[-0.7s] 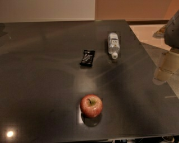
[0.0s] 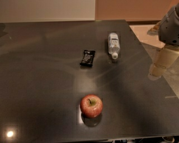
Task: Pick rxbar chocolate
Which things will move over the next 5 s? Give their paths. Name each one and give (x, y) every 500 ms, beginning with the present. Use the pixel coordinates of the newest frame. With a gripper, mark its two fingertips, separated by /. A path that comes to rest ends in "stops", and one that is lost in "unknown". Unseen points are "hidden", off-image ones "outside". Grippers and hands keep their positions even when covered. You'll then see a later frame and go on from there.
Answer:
robot gripper: (152, 78)/(148, 33) (140, 72)/(134, 31) (129, 66)/(121, 29) (117, 62)/(105, 29) (109, 64)/(92, 34) (104, 65)/(83, 39) (102, 65)/(78, 43) (102, 65)/(75, 46) (104, 64)/(75, 49) (99, 65)/(78, 54) (97, 65)/(82, 56)

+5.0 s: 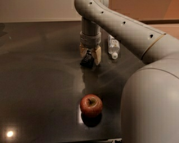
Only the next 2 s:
black rxbar chocolate bar: (89, 58) (87, 58) (87, 57) (89, 56) (93, 59)
robot gripper: (97, 65)/(82, 56) (93, 62)/(82, 56) (92, 60)/(84, 55) (92, 58)/(86, 54) (90, 56)/(88, 54)

